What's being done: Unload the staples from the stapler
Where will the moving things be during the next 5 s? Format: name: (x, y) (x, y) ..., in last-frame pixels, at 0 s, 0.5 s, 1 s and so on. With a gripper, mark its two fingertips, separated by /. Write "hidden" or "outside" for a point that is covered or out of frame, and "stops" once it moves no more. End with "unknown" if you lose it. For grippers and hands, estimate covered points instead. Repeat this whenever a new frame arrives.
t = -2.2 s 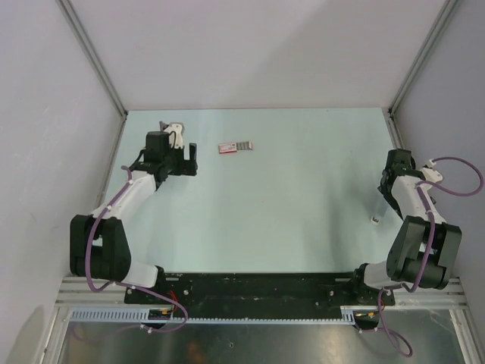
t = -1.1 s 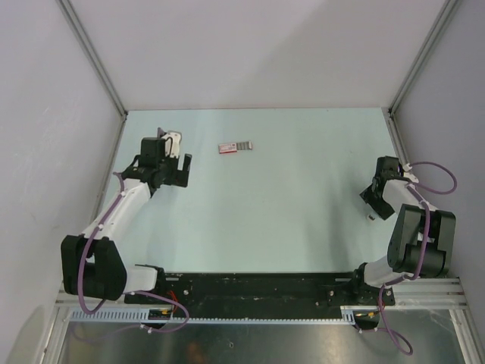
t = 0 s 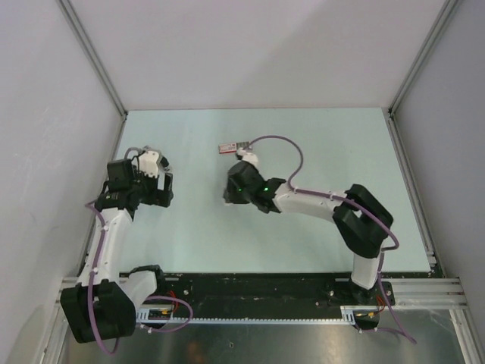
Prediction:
light blue stapler: (230, 191) (192, 187) (175, 187) (172, 187) (171, 190) (170, 197) (171, 206) (174, 207) (179, 208) (182, 215) (180, 215)
robot's left gripper: (147, 189)/(172, 195) (164, 198)/(182, 212) (164, 201)/(178, 212) (172, 208)/(175, 211) (161, 208)/(161, 208) (153, 212)/(153, 212) (146, 207)/(146, 207) (152, 206)/(154, 209) (149, 184)/(169, 195) (138, 181)/(161, 184) (135, 184)/(159, 183)
robot's right gripper: (226, 195)/(233, 195) (185, 193)/(192, 193) (175, 199)/(181, 199) (172, 199)/(178, 200) (171, 205)/(177, 206) (174, 217)/(179, 215) (175, 225)/(181, 221) (176, 222)/(182, 218) (183, 218)/(189, 214) (184, 227)/(190, 223) (176, 237)/(193, 223)

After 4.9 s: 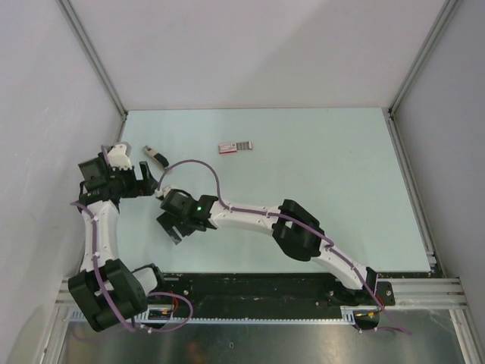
beige and black stapler: (158, 158) (158, 158) (158, 158) (158, 158) (159, 158) (161, 156) (184, 163) (212, 178) (221, 186) stops
robot's left gripper: (134, 185)/(157, 183) (135, 183)/(158, 180) (145, 180)/(167, 171) (152, 167)/(172, 157) (156, 163)/(173, 154) (162, 160)/(170, 156) (173, 161)/(179, 158) (216, 188)/(222, 187) (219, 195)/(233, 194) (193, 169)/(212, 163) (157, 166)/(182, 163)
robot's right gripper: (175, 237)/(192, 223) (181, 187)/(199, 177) (209, 198)/(227, 187) (214, 193)/(233, 183) (222, 191)/(240, 183) (226, 190)/(242, 182) (232, 186)/(246, 180) (239, 181)/(253, 176) (241, 183)/(256, 180) (236, 188)/(253, 184) (207, 188)/(223, 184)

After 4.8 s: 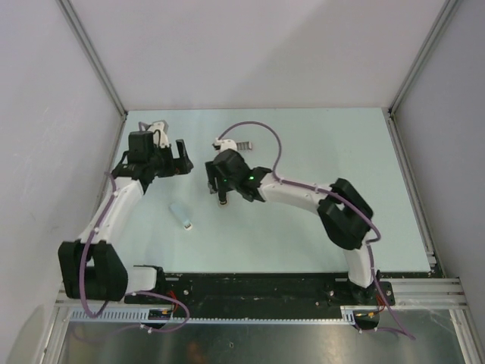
beige and black stapler: (222, 187) (222, 187) (222, 187) (223, 187) (225, 190) (212, 176) (208, 173) (210, 173) (212, 177) (217, 186) (221, 190)
robot's left gripper: (168, 168)/(191, 165) (155, 174)/(176, 172) (156, 176)/(181, 175) (156, 177)/(181, 176) (165, 184)/(188, 184) (190, 191)/(208, 195) (200, 196)/(209, 199) (203, 196)/(205, 198) (196, 195)/(198, 196) (194, 192)/(195, 193) (196, 188)/(196, 189)
robot's right gripper: (211, 185)/(227, 180) (210, 190)/(226, 185) (216, 189)/(227, 185) (219, 189)/(227, 187) (224, 191)/(230, 190) (211, 178)/(217, 178) (209, 176)/(215, 177) (210, 180)/(216, 182) (215, 191)/(221, 191) (221, 201)/(227, 200) (226, 205)/(232, 204)

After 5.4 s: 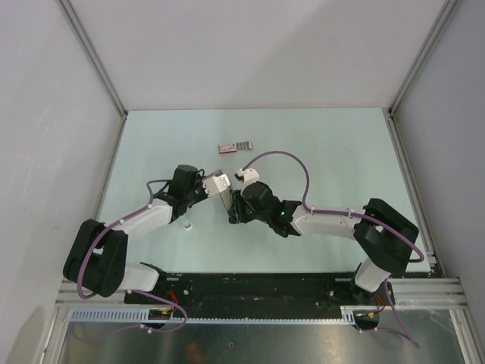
beige and black stapler: (224, 193) (226, 196) (228, 196) (235, 179) (232, 169) (224, 163) (219, 173) (217, 179) stops
robot's left gripper: (195, 188)/(196, 189) (194, 183)/(195, 184) (194, 179)/(194, 181) (212, 181)/(213, 183) (201, 173)/(216, 186) (169, 158)/(187, 163) (171, 163)/(189, 168) (171, 163)/(189, 168) (172, 165)/(190, 169) (176, 168)/(192, 171) (179, 169)/(194, 172)
robot's right gripper: (230, 212)/(236, 209) (232, 214)/(237, 211) (236, 216)/(241, 214) (235, 193)/(241, 191) (233, 183)/(239, 181) (227, 171)/(233, 170) (220, 176)/(226, 173) (216, 183)/(224, 179) (218, 142)/(237, 138) (224, 145)/(244, 140) (226, 133)/(246, 129)

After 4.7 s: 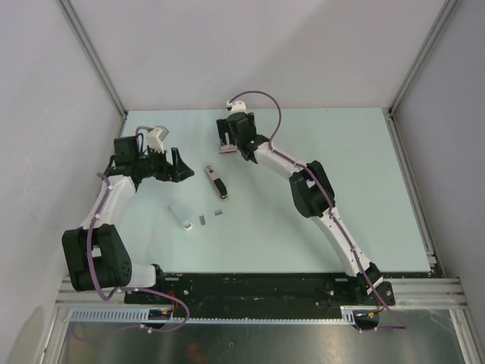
red and white staple box: (235, 147) (235, 147) (236, 149) (242, 155) (254, 169) (263, 184) (268, 202) (271, 216) (272, 224) stops
robot's left gripper: (177, 169)/(193, 172) (179, 169)/(195, 172) (180, 169)/(195, 171) (178, 166)/(194, 169) (176, 164)/(192, 169) (175, 164)/(192, 170) (176, 166)/(192, 172) (177, 171)/(193, 177) (192, 178)/(207, 190) (197, 202)/(211, 215) (197, 212)/(208, 221)
robot's right gripper: (225, 136)/(245, 131) (228, 139)/(247, 134) (229, 144)/(248, 139) (234, 150)/(250, 146) (248, 165)/(263, 161) (257, 178)/(271, 176) (263, 195)/(277, 195) (264, 212)/(280, 212) (276, 204)/(293, 206) (285, 199)/(302, 201) (284, 197)/(301, 199)

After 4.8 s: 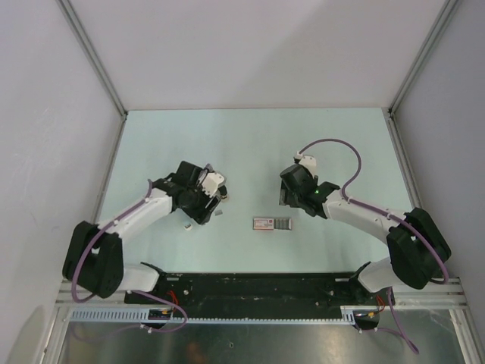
gray staple strip: (202, 220) (202, 220) (203, 220) (205, 221) (205, 221) (207, 216) (223, 185) (238, 154) (244, 152) (247, 156) (247, 163)
robot's left gripper: (197, 209)/(208, 220) (198, 216)/(209, 222) (198, 220)/(207, 223) (203, 222)/(212, 224) (204, 220)/(211, 222) (205, 220)/(208, 221) (213, 215)/(214, 216) (238, 155)/(239, 156) (247, 150)/(247, 151) (247, 156)/(247, 157) (249, 162)/(248, 163)
robot's right gripper: (284, 198)/(301, 199) (286, 197)/(303, 198) (285, 194)/(302, 195) (283, 195)/(299, 195) (282, 195)/(298, 196) (282, 195)/(297, 195) (281, 191)/(296, 191) (260, 168)/(272, 165) (247, 166)/(253, 158) (251, 159)/(256, 150) (249, 153)/(253, 147)

